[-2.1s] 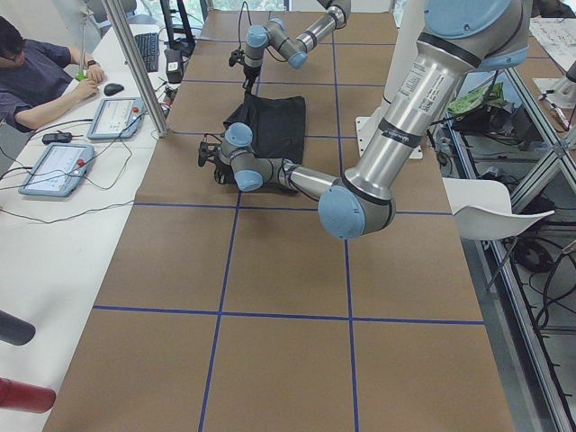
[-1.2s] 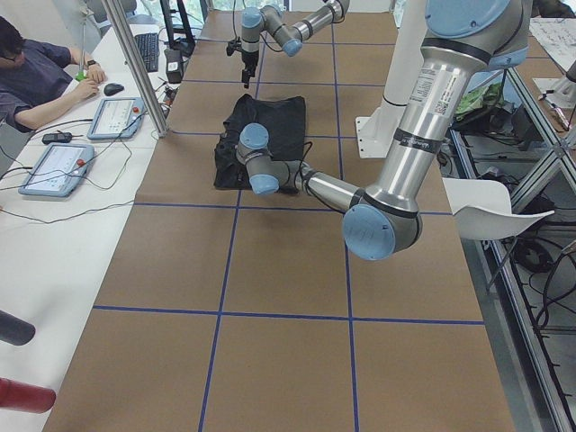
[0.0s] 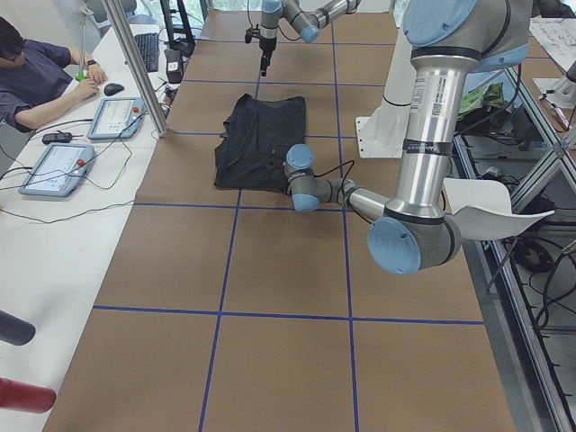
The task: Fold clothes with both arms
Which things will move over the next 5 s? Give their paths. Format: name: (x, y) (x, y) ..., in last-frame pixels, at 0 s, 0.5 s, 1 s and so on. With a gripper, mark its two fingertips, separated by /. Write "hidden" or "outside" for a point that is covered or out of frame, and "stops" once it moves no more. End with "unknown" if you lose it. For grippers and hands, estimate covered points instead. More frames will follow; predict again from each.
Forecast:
black T-shirt: (263, 144) (263, 144) (263, 144) (263, 144) (262, 144) (254, 151) (244, 160) (239, 164) (236, 166) stops
robot's left gripper: (287, 192)/(291, 175) (288, 194)/(292, 180) (290, 196)/(293, 183) (292, 189)/(292, 189) (290, 188)/(290, 187) (267, 201)/(267, 200) (209, 217)/(209, 217) (178, 212)/(179, 212) (165, 204)/(176, 195) (181, 208)/(198, 190) (190, 206)/(205, 187)
robot's right gripper: (264, 78)/(268, 68) (264, 78)/(268, 68) (265, 78)/(268, 68) (265, 78)/(268, 68) (265, 78)/(269, 69) (268, 80)/(271, 71) (270, 82)/(272, 72) (270, 83)/(272, 73) (270, 86)/(272, 76) (254, 106)/(260, 97) (247, 121)/(254, 112)

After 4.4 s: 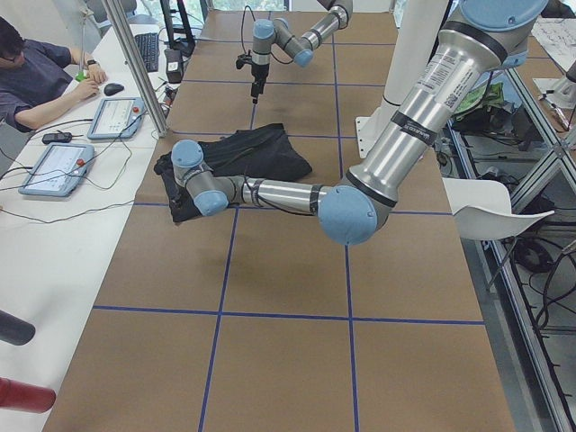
black T-shirt: (233, 166) (233, 166) (233, 166) (233, 166) (233, 166) (233, 166) (233, 166) (235, 166) (237, 165) (243, 162) (254, 156)
robot's left gripper: (179, 208)/(197, 191) (189, 207)/(205, 188) (191, 207)/(206, 187) stops
robot's right gripper: (256, 103)/(261, 94) (247, 120)/(254, 111) (250, 129)/(256, 121) (255, 135)/(260, 127) (256, 135)/(259, 130) (256, 135)/(259, 130) (257, 134)/(259, 131) (257, 134)/(259, 131) (259, 132)/(260, 132) (277, 125)/(277, 125) (298, 124)/(298, 124)

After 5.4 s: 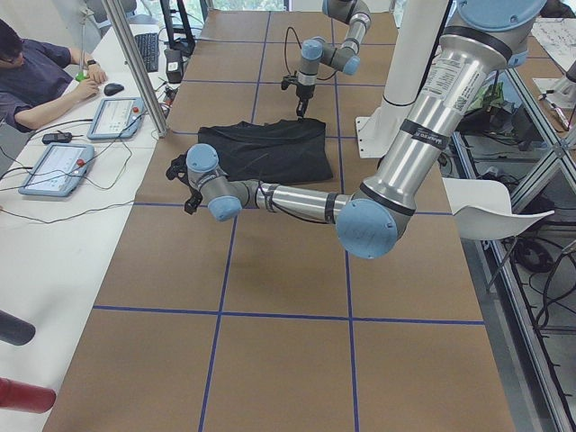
robot's right gripper: (300, 124)/(300, 123) (286, 123)/(290, 116) (271, 129)/(277, 118) (297, 136)/(299, 122) (319, 135)/(316, 121) (314, 131)/(310, 118) (310, 131)/(300, 118) (315, 129)/(299, 120) (324, 130)/(308, 123) (325, 132)/(311, 126) (326, 131)/(313, 125)

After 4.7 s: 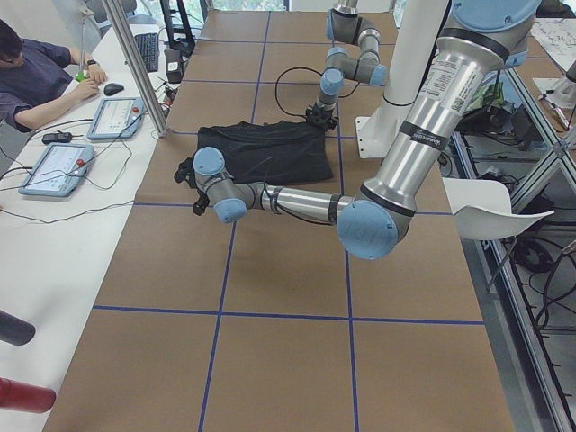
robot's right gripper: (326, 131)/(312, 125) (326, 131)/(314, 126) (325, 131)/(315, 126) (324, 131)/(316, 127) (324, 127)/(319, 125) (324, 128)/(320, 125) (325, 131)/(317, 128) (322, 132)/(317, 129) (318, 129)/(318, 128) (321, 121)/(321, 121) (337, 112)/(337, 112)

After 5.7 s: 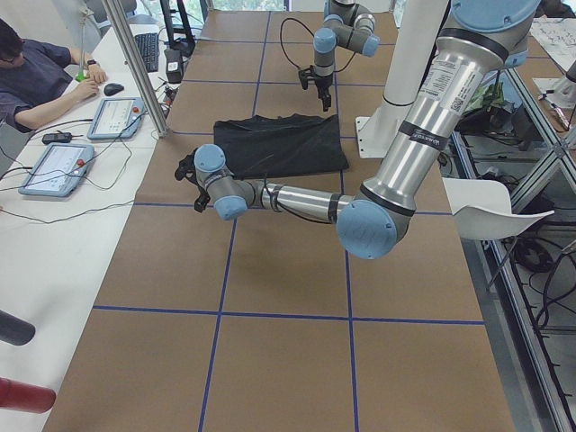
robot's left gripper: (204, 207)/(216, 187) (229, 192)/(237, 171) (281, 177)/(283, 155) (325, 172)/(322, 151) (342, 174)/(335, 154) (343, 171)/(338, 155) (341, 166)/(339, 159) (341, 162)/(340, 161) stops
robot's right gripper: (324, 111)/(320, 99) (307, 105)/(308, 94) (301, 96)/(307, 88) (302, 94)/(309, 88) (302, 94)/(309, 88) (302, 94)/(309, 88) (302, 94)/(309, 88) (306, 99)/(313, 92) (312, 113)/(318, 106) (313, 119)/(317, 115) (313, 120)/(316, 116)

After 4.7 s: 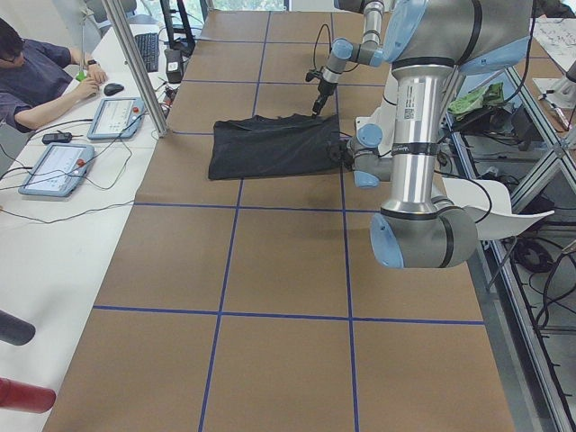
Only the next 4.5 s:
black T-shirt: (278, 147) (278, 147) (278, 147) (278, 146) (278, 146) (289, 140) (299, 134) (289, 135) (280, 136) (275, 137)
robot's left gripper: (341, 161)/(341, 161) (341, 161)/(341, 161) (341, 161)/(341, 161) (341, 162)/(341, 161) (341, 161)/(341, 161) (346, 152)/(346, 151) (357, 134)/(357, 134) (332, 130)/(332, 130) (301, 125)/(300, 125) (276, 130)/(276, 130)
robot's right gripper: (313, 120)/(317, 116) (313, 121)/(316, 117) (312, 122)/(315, 118) (313, 121)/(314, 120) (314, 120)/(314, 119) (329, 113)/(329, 113) (339, 99)/(339, 99) (324, 94)/(324, 94) (310, 95)/(310, 94) (295, 98)/(296, 98)

